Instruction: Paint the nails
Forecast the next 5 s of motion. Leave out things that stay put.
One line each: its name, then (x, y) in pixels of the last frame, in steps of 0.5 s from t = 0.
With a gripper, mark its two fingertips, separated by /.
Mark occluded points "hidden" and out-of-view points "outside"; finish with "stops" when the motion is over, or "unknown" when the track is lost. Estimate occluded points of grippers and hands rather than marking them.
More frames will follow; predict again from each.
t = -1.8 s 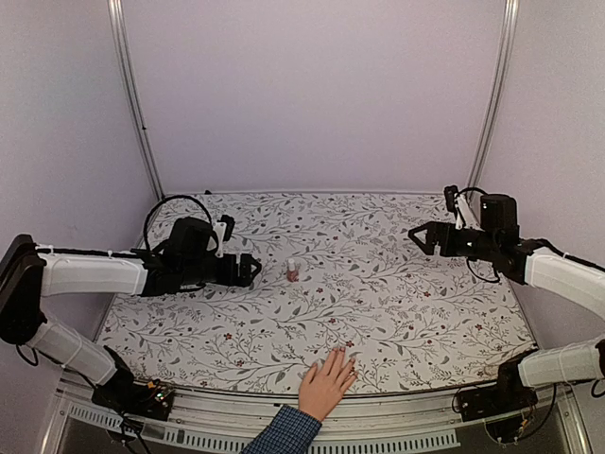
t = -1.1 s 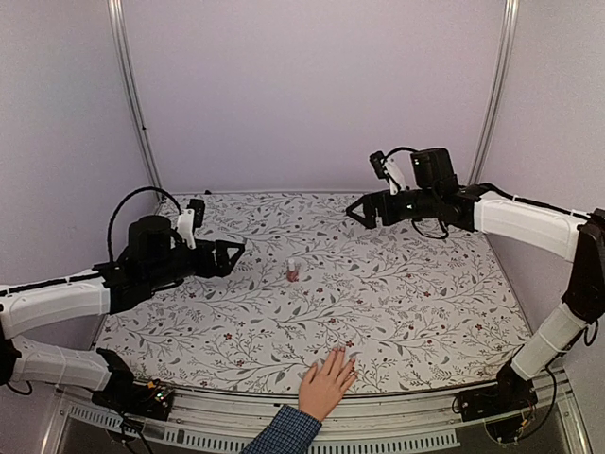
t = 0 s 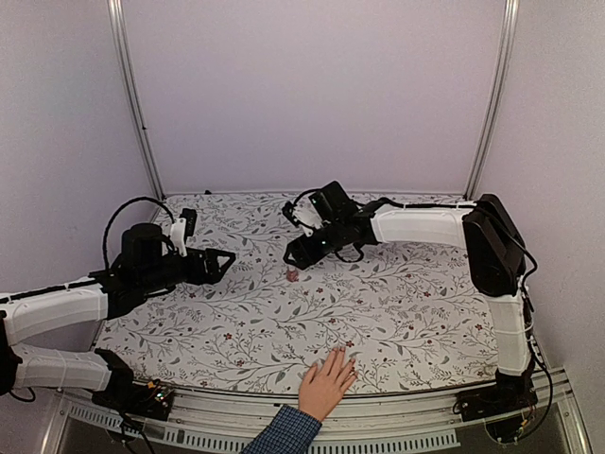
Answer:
pink nail polish bottle with white cap: (292, 270) (292, 270) (292, 270) (302, 269) (324, 261) (340, 268) (342, 265) (337, 267) stops
robot's left gripper: (209, 255)/(235, 257) (209, 256)/(235, 258) (210, 259)/(236, 261) (213, 256)/(239, 259) (230, 246)/(257, 253) (277, 253)/(300, 275) (304, 263)/(325, 287) (333, 268)/(356, 288) (333, 266)/(349, 279) (334, 269)/(346, 278) (337, 270)/(344, 276)
robot's right gripper: (286, 259)/(305, 246) (289, 263)/(300, 255) (289, 264)/(292, 261) (297, 269)/(300, 266) (322, 250)/(325, 247) (342, 261)/(345, 258) (342, 247)/(346, 244) (337, 255)/(341, 254) (334, 257)/(338, 255) (334, 258)/(338, 256) (328, 258)/(339, 253)

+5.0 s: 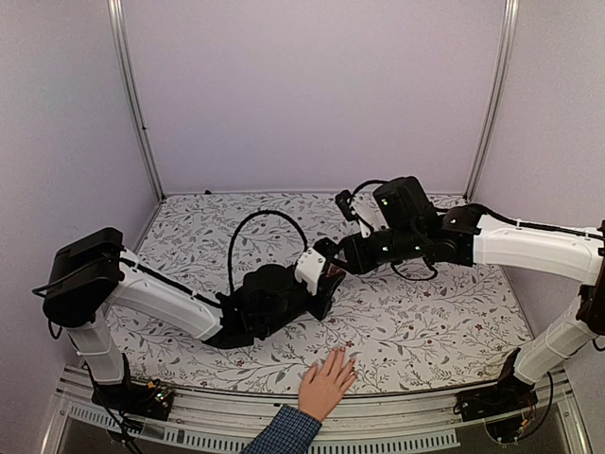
pink nail polish bottle with white cap: (334, 267) (331, 263) (329, 261) (328, 259) (329, 259) (329, 258) (329, 258) (329, 257) (327, 257) stops
robot's right gripper: (330, 258)/(338, 254) (335, 228)/(350, 219) (330, 241)/(339, 233) (325, 254)/(330, 249) (326, 251)/(329, 248) stops

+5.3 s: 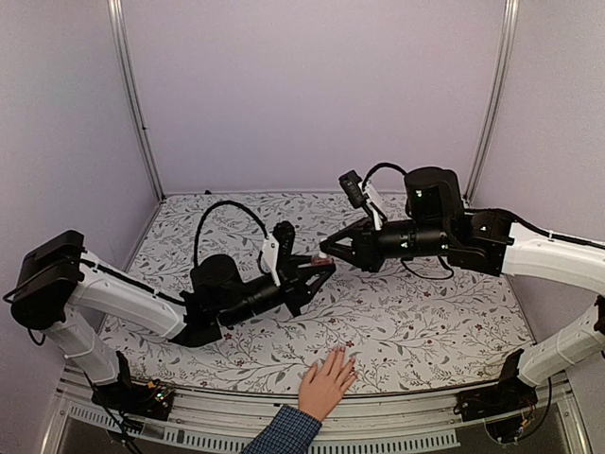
pink nail polish bottle with white cap: (322, 254) (326, 261) (324, 257) (323, 253) (330, 254) (330, 254) (335, 268) (337, 284) (331, 284) (326, 266) (317, 253)
robot's left gripper: (329, 262)/(335, 268) (336, 271)/(338, 280) (338, 288)/(336, 299) (327, 261)/(331, 270) (337, 258)/(343, 265) (336, 258)/(343, 266) (346, 276)/(348, 286) (353, 298)/(350, 310) (343, 294)/(342, 305) (334, 269)/(337, 279) (323, 253)/(329, 261)
robot's right gripper: (323, 246)/(325, 244) (327, 253)/(328, 250) (330, 270)/(328, 263) (327, 249)/(333, 232) (323, 242)/(329, 235) (324, 241)/(326, 239) (328, 257)/(328, 252) (332, 278)/(329, 272) (325, 269)/(331, 230) (332, 230)/(356, 199) (316, 237)/(338, 221)

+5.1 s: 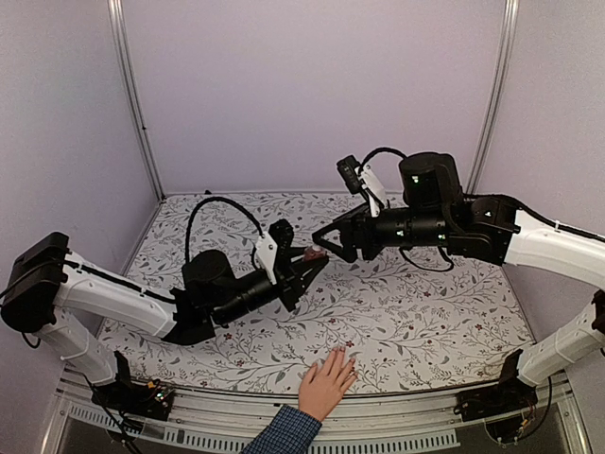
pink nail polish bottle with white cap: (315, 250) (314, 248) (314, 249) (318, 258) (322, 271) (318, 281) (309, 271) (311, 247) (317, 240) stops
robot's left gripper: (321, 252)/(327, 259) (318, 251)/(325, 258) (319, 252)/(325, 260) (328, 262)/(332, 271) (336, 286)/(334, 297) (331, 289)/(330, 301) (318, 278)/(319, 289) (319, 250)/(323, 259) (324, 243)/(330, 250) (328, 243)/(334, 249) (327, 247)/(332, 254)
robot's right gripper: (315, 236)/(335, 223) (312, 235)/(324, 229) (313, 237)/(317, 235) (318, 244)/(320, 240) (323, 264)/(322, 259) (322, 269)/(323, 230) (334, 220)/(361, 197) (330, 225)/(357, 208) (317, 229)/(334, 221) (319, 233)/(326, 230) (319, 236)/(323, 233)

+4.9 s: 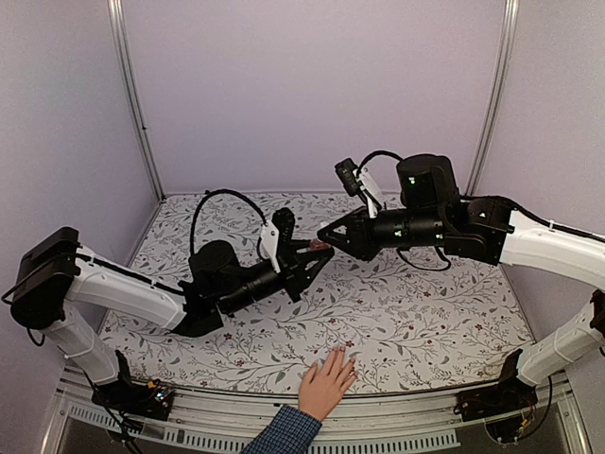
pink nail polish bottle with white cap: (320, 239) (324, 251) (323, 276) (325, 289) (321, 273) (319, 246) (324, 245) (327, 245) (330, 264) (334, 282) (335, 288)
robot's left gripper: (327, 246)/(333, 252) (333, 258)/(336, 267) (337, 287)/(334, 298) (341, 300)/(335, 312) (332, 286)/(330, 297) (328, 248)/(332, 256) (334, 248)/(340, 255) (336, 253)/(341, 260) (343, 273)/(343, 284) (348, 300)/(342, 311) (349, 307)/(343, 318)
robot's right gripper: (320, 235)/(324, 232) (323, 245)/(325, 241) (326, 269)/(325, 263) (330, 282)/(327, 274) (328, 270)/(326, 241) (325, 231)/(336, 218) (320, 233)/(328, 228) (322, 236)/(325, 233) (326, 252)/(327, 248) (330, 278)/(327, 271) (331, 286)/(327, 278)

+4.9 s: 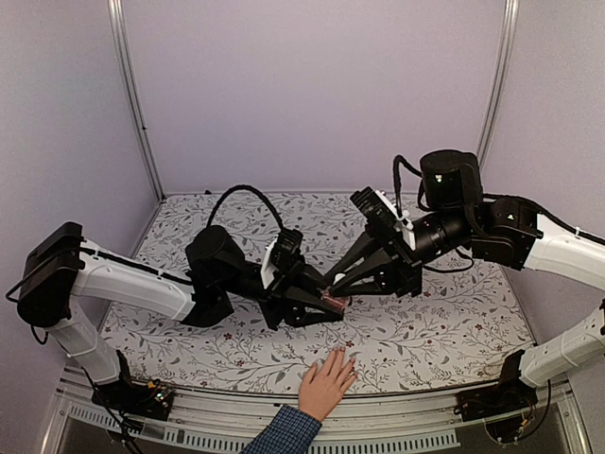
pink nail polish bottle with white cap: (336, 293) (330, 268) (325, 244) (327, 237) (328, 235) (328, 233) (331, 246) (334, 259) (339, 286) (341, 298) (331, 302)
robot's left gripper: (349, 307)/(342, 319) (336, 311)/(330, 323) (331, 252)/(335, 261) (333, 241)/(340, 247) (332, 237)/(340, 243) (332, 236)/(340, 242) (339, 245)/(345, 253) (346, 266)/(346, 278) (353, 300)/(347, 313) (355, 311)/(349, 323) (343, 301)/(339, 313)
robot's right gripper: (331, 286)/(328, 279) (338, 273)/(330, 238) (330, 229)/(347, 201) (324, 225)/(344, 211) (326, 224)/(337, 219) (327, 222)/(331, 219) (332, 228)/(335, 224) (334, 246)/(335, 240) (340, 278)/(338, 271) (344, 292)/(334, 270) (350, 243)/(356, 191)

